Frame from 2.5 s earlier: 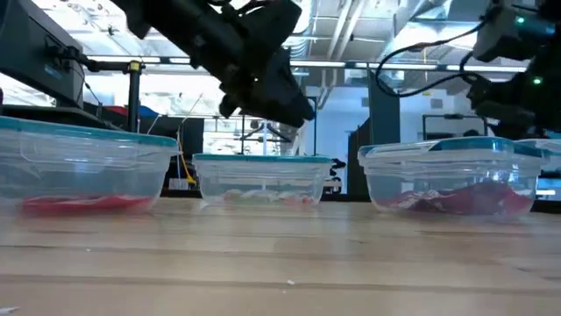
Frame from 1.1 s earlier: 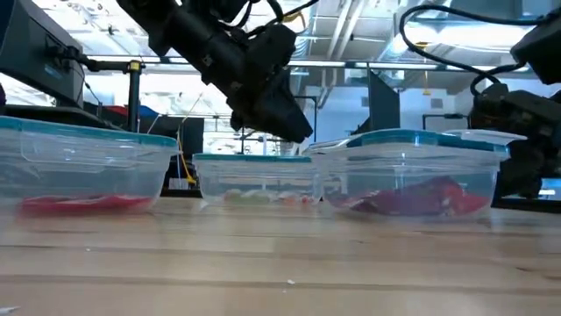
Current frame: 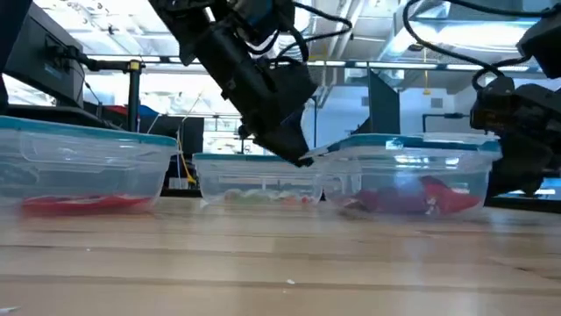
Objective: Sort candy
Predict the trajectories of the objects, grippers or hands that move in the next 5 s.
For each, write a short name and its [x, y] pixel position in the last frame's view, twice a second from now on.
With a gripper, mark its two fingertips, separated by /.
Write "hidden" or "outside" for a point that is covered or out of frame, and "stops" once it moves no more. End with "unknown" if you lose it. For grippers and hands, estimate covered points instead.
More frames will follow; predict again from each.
clear teal-lidded container with Skittles packets: [404, 176] [419, 173] [418, 176] [418, 176] [418, 174] [422, 171] [416, 175] stops
left gripper: [300, 166]/[311, 162] [311, 151]/[321, 146] [309, 150]/[320, 147] [302, 143]/[315, 139] [308, 157]/[322, 153] [310, 163]/[324, 160] [292, 172]/[304, 169] [292, 166]/[305, 164] [286, 168]/[298, 166] [284, 161]/[296, 157] [333, 178]/[353, 171]
right gripper: [486, 196]/[484, 185] [500, 189]/[495, 180] [498, 190]/[494, 182] [498, 192]/[494, 183] [497, 192]/[493, 183] [500, 195]/[496, 186] [497, 184]/[494, 175] [495, 184]/[492, 175] [496, 179]/[492, 171] [515, 144]/[492, 138] [479, 124]/[458, 120]

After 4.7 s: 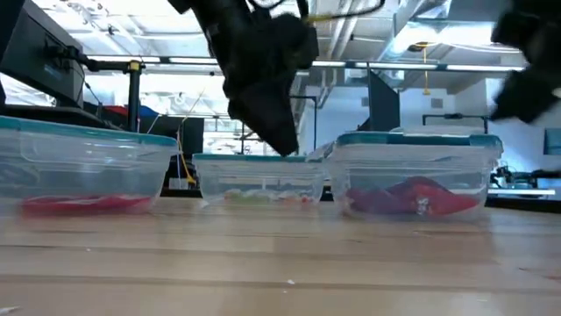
clear teal-lidded container with Skittles packets: [412, 175] [412, 175] [438, 173] [454, 172] [475, 173] [480, 174] [476, 173] [474, 173] [480, 172] [493, 171] [497, 171]
left gripper: [285, 155]/[297, 150] [366, 193]/[391, 185] [364, 189]/[388, 182] [371, 182]/[394, 174] [376, 181]/[397, 176] [347, 123]/[365, 113] [348, 131]/[365, 123] [355, 151]/[371, 144] [354, 146]/[370, 138] [348, 125]/[364, 117] [350, 129]/[365, 121]
right gripper: [527, 122]/[491, 118] [447, 126]/[436, 122] [453, 129]/[443, 123] [450, 129]/[442, 122] [427, 130]/[420, 125] [434, 118]/[428, 112] [424, 126]/[415, 120] [415, 134]/[403, 128] [417, 132]/[406, 126] [423, 126]/[414, 120] [446, 123]/[436, 116]

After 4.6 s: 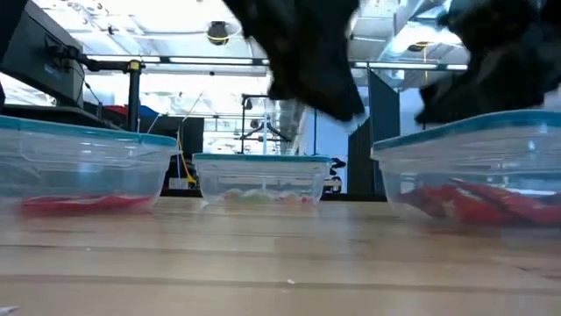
clear teal-lidded container with Skittles packets: [496, 171] [497, 171] [497, 171] [495, 172] [481, 173] [467, 175] [489, 175] [491, 173] [494, 167] [495, 170] [483, 175]
left gripper: [347, 121]/[363, 112] [351, 131]/[365, 123] [355, 141]/[367, 134] [356, 149]/[368, 142] [349, 146]/[361, 141] [342, 144]/[355, 139] [354, 129]/[366, 123] [373, 155]/[383, 149] [387, 171]/[398, 165] [383, 149]/[393, 143] [388, 116]/[400, 108]
right gripper: [424, 125]/[415, 118] [451, 123]/[441, 116] [478, 122]/[467, 113] [498, 121]/[485, 110] [488, 124]/[473, 110] [477, 128]/[461, 109] [478, 129]/[460, 105] [430, 141]/[422, 135] [411, 153]/[403, 149] [429, 139]/[419, 135] [463, 124]/[452, 120]

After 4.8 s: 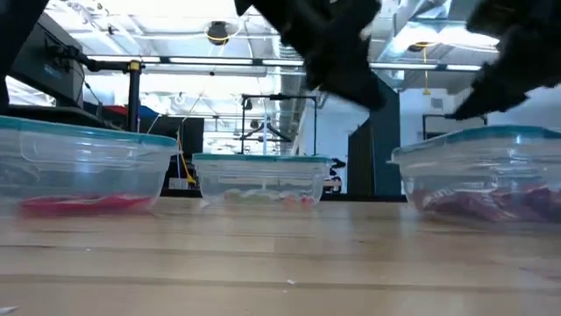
clear teal-lidded container with Skittles packets: [493, 175] [470, 175] [442, 175] [403, 175] [424, 171] [447, 167] [445, 169] [435, 173] [408, 176] [372, 175] [347, 174]
left gripper: [374, 111]/[385, 104] [407, 125]/[424, 116] [414, 129]/[435, 119] [325, 116]/[343, 112] [316, 161]/[334, 159] [330, 182]/[346, 182] [338, 185]/[351, 184] [332, 173]/[343, 170] [321, 147]/[336, 145] [340, 139]/[355, 136] [361, 133]/[376, 130]
right gripper: [457, 119]/[445, 116] [472, 131]/[462, 125] [472, 136]/[465, 129] [413, 128]/[406, 122] [388, 141]/[376, 133] [380, 143]/[365, 134] [376, 144]/[361, 136] [372, 143]/[356, 135] [383, 137]/[369, 130] [422, 127]/[411, 122] [452, 127]/[445, 123]

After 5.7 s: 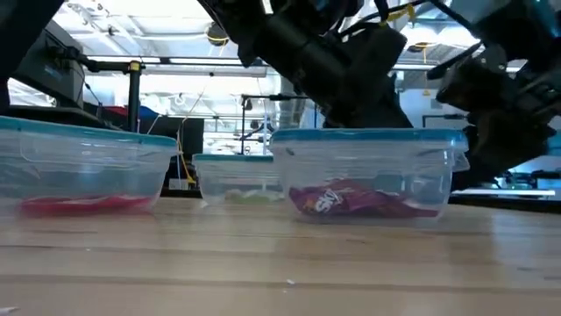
clear teal-lidded container with Skittles packets: [368, 175] [379, 176] [381, 176] [368, 162] [369, 158] [265, 171] [292, 172] [339, 174] [332, 176] stops
left gripper: [401, 140]/[416, 137] [418, 140]/[432, 135] [418, 140]/[433, 135] [412, 137]/[426, 133] [415, 137]/[429, 133] [378, 142]/[390, 135] [321, 121]/[331, 116] [309, 121]/[321, 116] [247, 71]/[257, 66] [210, 61]/[218, 57] [197, 71]/[203, 65]
right gripper: [453, 190]/[449, 182] [472, 182]/[465, 172] [506, 159]/[500, 153] [467, 182]/[458, 174] [463, 181]/[455, 173] [431, 129]/[414, 120] [428, 95]/[398, 87] [429, 100]/[398, 89] [441, 105]/[405, 82] [430, 112]/[411, 98] [426, 127]/[420, 121]

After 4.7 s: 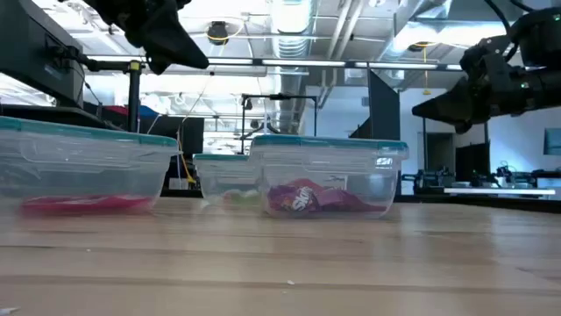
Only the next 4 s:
left gripper: [202, 68]/[209, 63] [194, 68]/[201, 62] [171, 80]/[181, 72] [129, 116]/[141, 106] [108, 122]/[118, 116] [105, 99]/[116, 93] [102, 77]/[114, 70] [102, 72]/[113, 66] [102, 72]/[113, 66]
right gripper: [419, 116]/[412, 111] [430, 115]/[424, 109] [437, 97]/[431, 91] stops

